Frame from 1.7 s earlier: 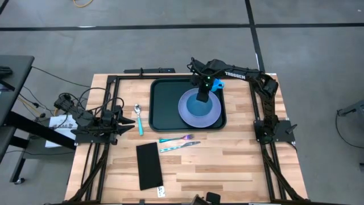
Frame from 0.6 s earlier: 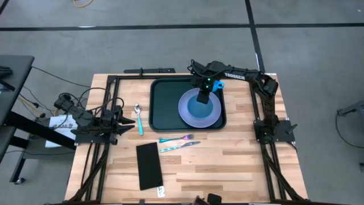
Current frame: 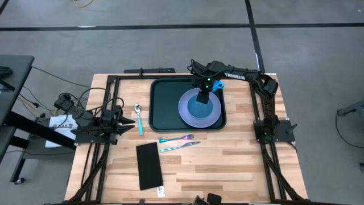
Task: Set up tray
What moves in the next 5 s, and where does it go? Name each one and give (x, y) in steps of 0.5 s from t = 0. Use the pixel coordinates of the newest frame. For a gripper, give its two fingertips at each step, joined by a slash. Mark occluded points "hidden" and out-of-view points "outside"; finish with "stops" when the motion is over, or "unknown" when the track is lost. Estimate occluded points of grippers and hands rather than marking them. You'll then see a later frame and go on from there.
robot's left gripper: (135, 122)/(134, 126) (135, 122)/(134, 125) (135, 122)/(134, 126) (139, 133)/(138, 137) (148, 144)/(148, 148) (152, 155)/(151, 159) (153, 170)/(153, 173) (153, 184)/(153, 187) (151, 184)/(152, 188) stops
robot's right gripper: (201, 98)/(203, 95) (199, 94)/(201, 90) (202, 94)/(203, 90) (201, 111)/(201, 106) (202, 104)/(202, 99) (207, 119)/(207, 114) (204, 126)/(204, 121) (204, 133)/(204, 128) (205, 137)/(204, 132) (205, 137)/(205, 132) (207, 134)/(208, 129)

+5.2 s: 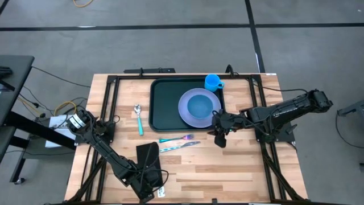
black folded napkin with tag: (150, 166) (150, 167) (150, 167) (150, 169) (150, 165) (149, 159) (148, 157) (148, 157) (148, 156) (149, 156) (152, 151)
robot's left gripper: (151, 184)/(153, 191) (151, 184)/(152, 190) (150, 186)/(152, 193) (150, 184)/(151, 191) (149, 179)/(150, 185) (147, 173)/(148, 179) (146, 170)/(147, 175) (147, 171)/(147, 172) (148, 172)/(148, 173) (149, 172)/(149, 172) (145, 163)/(145, 163)

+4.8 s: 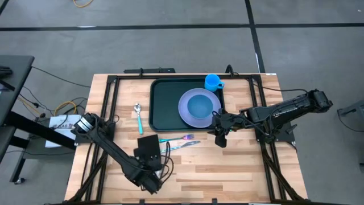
black folded napkin with tag: (151, 157) (155, 143) (159, 130) (163, 114) (164, 92) (165, 81) (165, 84) (166, 88) (167, 94) (166, 100) (165, 104)
robot's left gripper: (147, 167)/(147, 167) (150, 158)/(150, 158) (160, 136)/(160, 136) (149, 110)/(149, 110) (152, 81)/(152, 81) (154, 69)/(154, 69) (158, 73)/(158, 73) (163, 88)/(163, 88) (167, 95)/(167, 95) (163, 106)/(163, 106) (164, 110)/(165, 111)

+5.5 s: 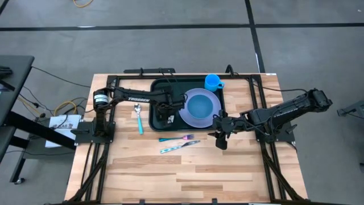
robot's left gripper: (165, 113)/(165, 114) (165, 115)/(165, 116) (162, 114)/(162, 118) (159, 114)/(159, 120) (157, 113)/(158, 119) (154, 108)/(157, 114) (142, 117)/(146, 122) (162, 132)/(163, 137) (177, 136)/(176, 143) (179, 134)/(180, 139) (180, 134)/(180, 139)

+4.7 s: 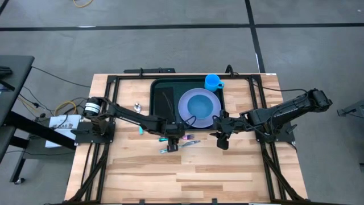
iridescent fork: (177, 138) (177, 138) (177, 138) (177, 138) (177, 138) (177, 138) (177, 139) (177, 139) (174, 136) (163, 122) (156, 104)
robot's left gripper: (179, 133)/(180, 139) (180, 134)/(180, 140) (179, 133)/(180, 139) (180, 135)/(180, 141) (179, 137)/(180, 140) (180, 138)/(180, 140) (180, 138)/(180, 139) (180, 138)/(180, 138) (179, 137)/(179, 137) (168, 119)/(168, 119) (157, 98)/(157, 98)

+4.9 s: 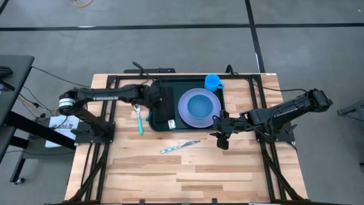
iridescent fork: (155, 106) (157, 98) (158, 99) (158, 100) (158, 101) stops
robot's left gripper: (159, 103)/(159, 103) (162, 94)/(162, 94) (160, 96)/(160, 96) (159, 96)/(160, 96) (159, 96)/(159, 96) (160, 97)/(160, 97) (159, 98)/(160, 98) (161, 100)/(161, 100) stops

